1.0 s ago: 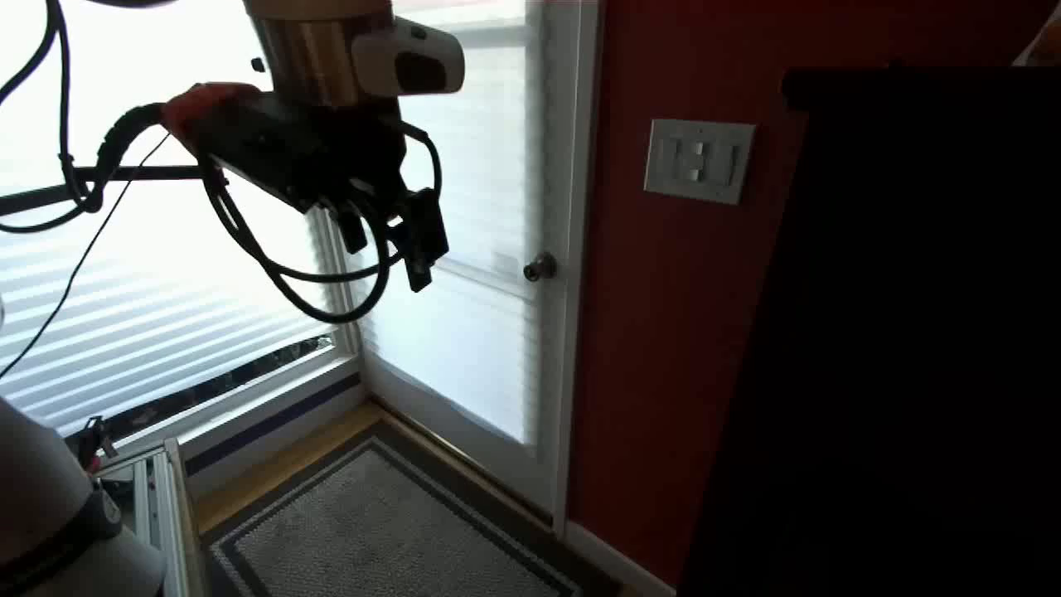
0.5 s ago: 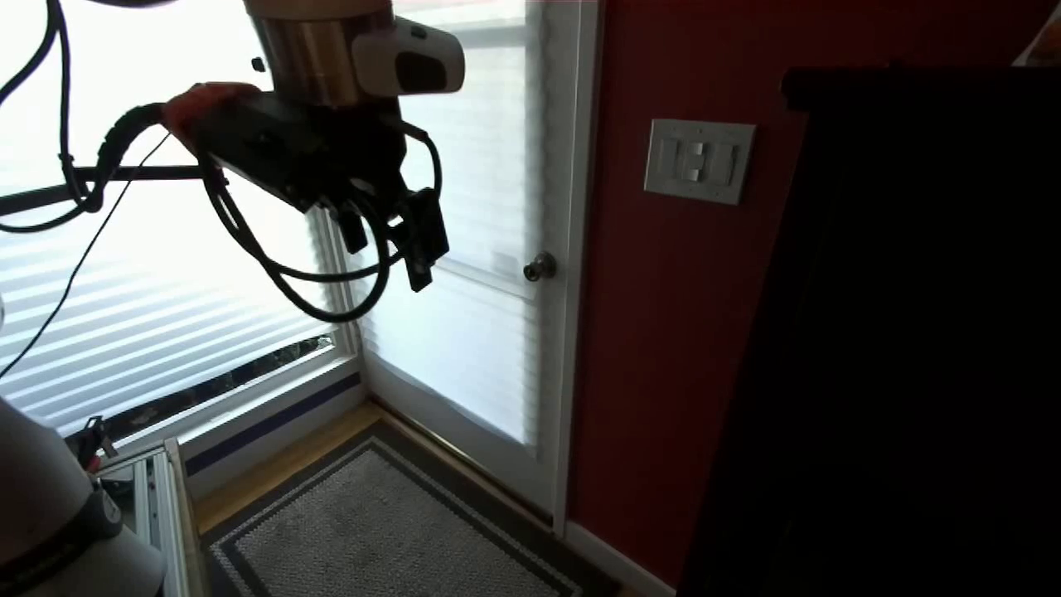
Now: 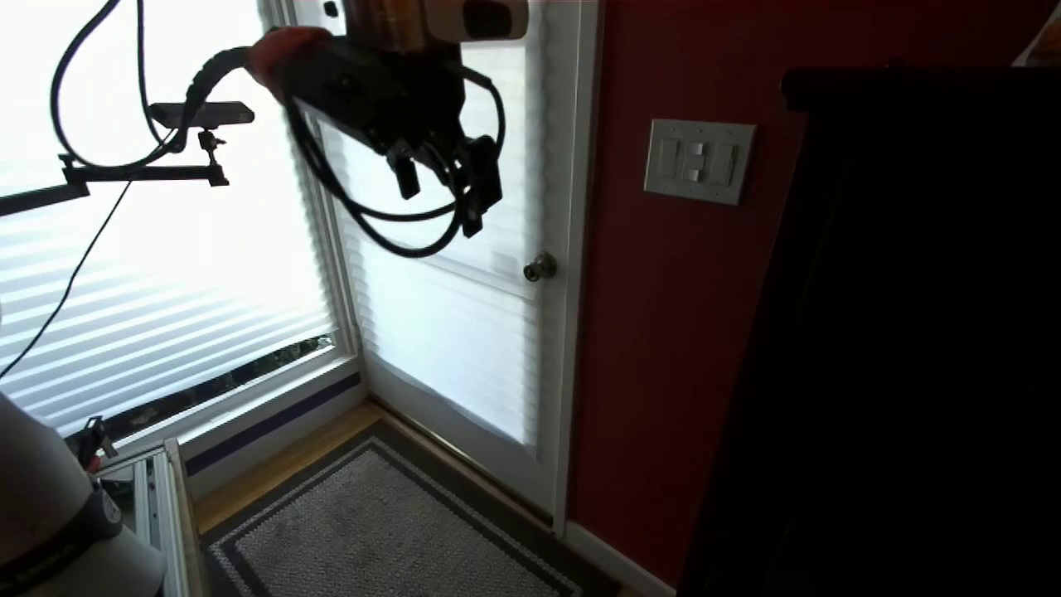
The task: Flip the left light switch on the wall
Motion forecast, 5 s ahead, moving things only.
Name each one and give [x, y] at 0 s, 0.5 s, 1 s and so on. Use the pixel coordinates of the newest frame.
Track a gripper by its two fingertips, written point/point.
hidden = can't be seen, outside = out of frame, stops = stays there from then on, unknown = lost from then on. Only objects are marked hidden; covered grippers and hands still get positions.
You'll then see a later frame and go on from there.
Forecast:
gripper: [472, 237]/[415, 201] [553, 169]/[509, 125] [589, 192]/[563, 149] [594, 194]/[568, 152] [605, 186]/[578, 145] [647, 186]/[624, 166] [647, 164]/[644, 161] [655, 163]/[655, 163] [665, 157]/[665, 156] [668, 154]/[667, 154] [648, 161]/[647, 161]

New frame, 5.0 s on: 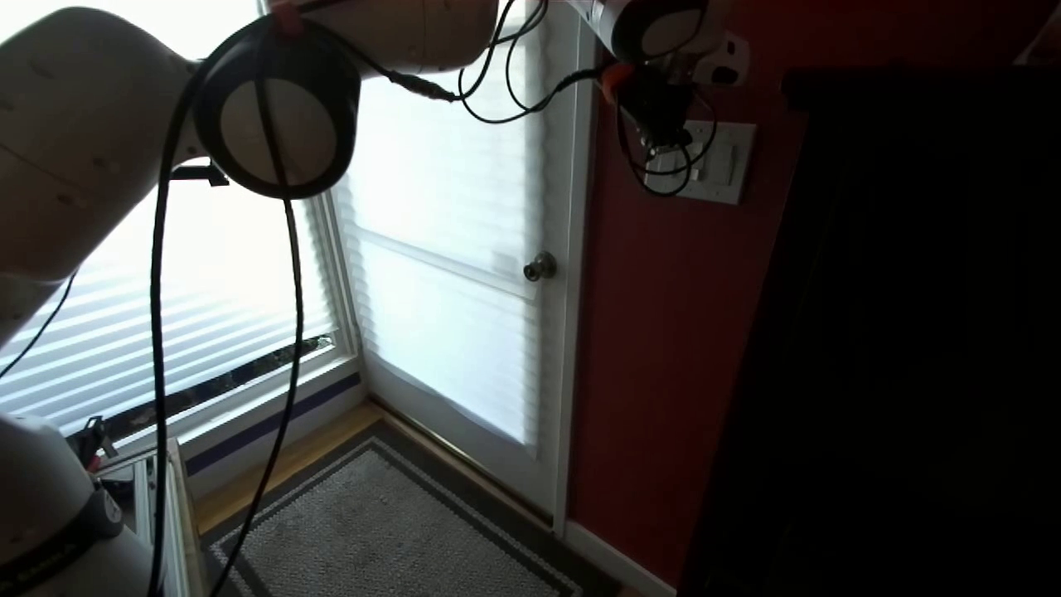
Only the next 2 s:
gripper: [648, 161]/[647, 161] [616, 171]/[616, 171] [607, 179]/[607, 179] [607, 162]/[606, 162] [614, 155]/[614, 154]

